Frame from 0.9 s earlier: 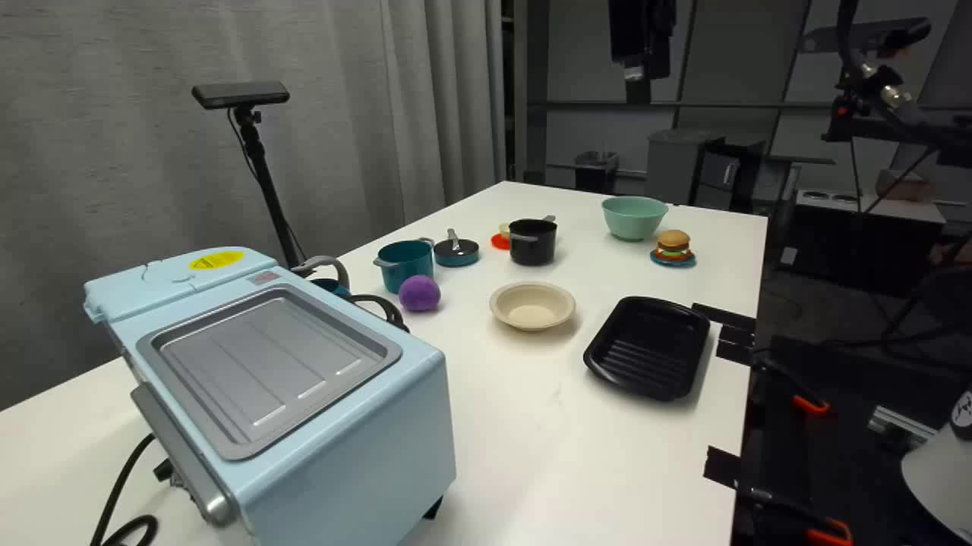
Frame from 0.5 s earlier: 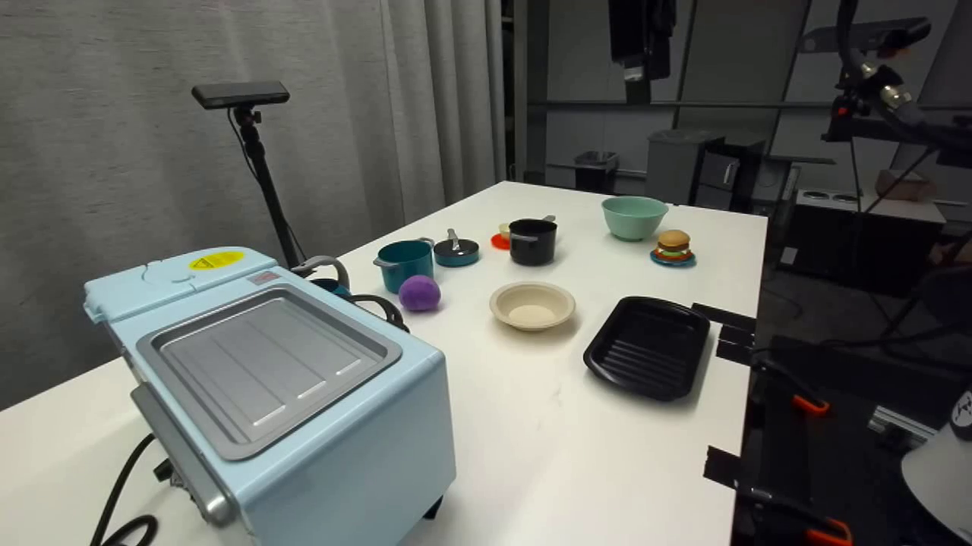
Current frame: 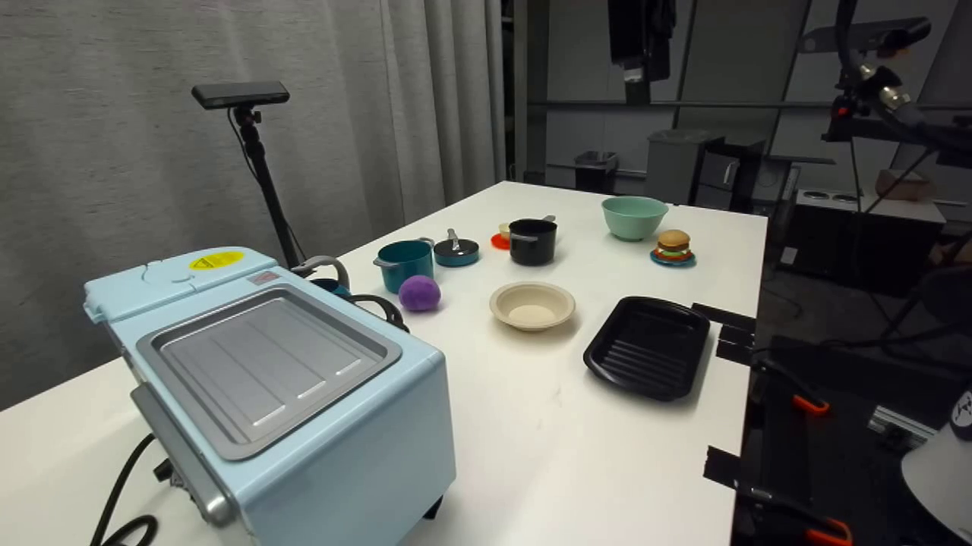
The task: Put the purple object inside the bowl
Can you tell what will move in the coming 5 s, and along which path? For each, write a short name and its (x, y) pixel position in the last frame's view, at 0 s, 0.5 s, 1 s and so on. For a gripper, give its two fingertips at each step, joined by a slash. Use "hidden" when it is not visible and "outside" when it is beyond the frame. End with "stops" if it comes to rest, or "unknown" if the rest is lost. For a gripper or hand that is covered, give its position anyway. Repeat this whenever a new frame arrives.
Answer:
purple plush ball: (419, 294) (419, 294) (419, 294) (419, 294) (419, 294) (419, 294) (425, 292) (425, 287) (423, 256) (429, 233) (453, 247)
gripper: (659, 79)/(640, 104) (605, 102)/(579, 125) (509, 154)/(477, 174) (435, 211)/(394, 230) (434, 239)/(395, 257) (436, 270)/(400, 290) (431, 285)/(395, 308) (442, 289)/(421, 303) (433, 265)/(423, 271) (436, 222)/(427, 226) (463, 259)/(454, 264)

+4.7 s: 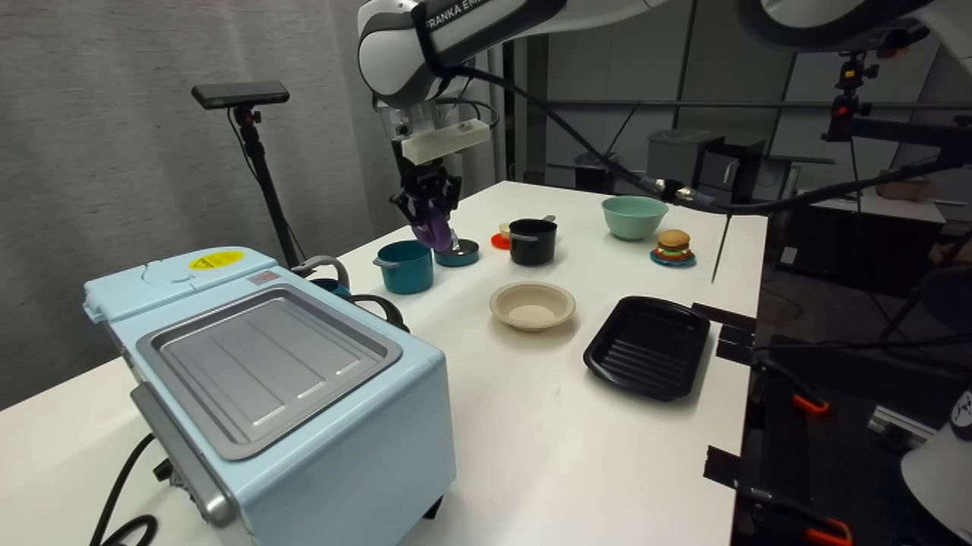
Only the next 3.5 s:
purple plush ball: (434, 232) (470, 261) (506, 290) (526, 293) (539, 295) stops
gripper: (445, 235)/(436, 239) (480, 279)/(471, 284) (516, 293)/(508, 298) (539, 297)/(530, 302) (552, 296)/(538, 304) (553, 278)/(517, 296) (542, 254)/(502, 270) (540, 240)/(499, 255)

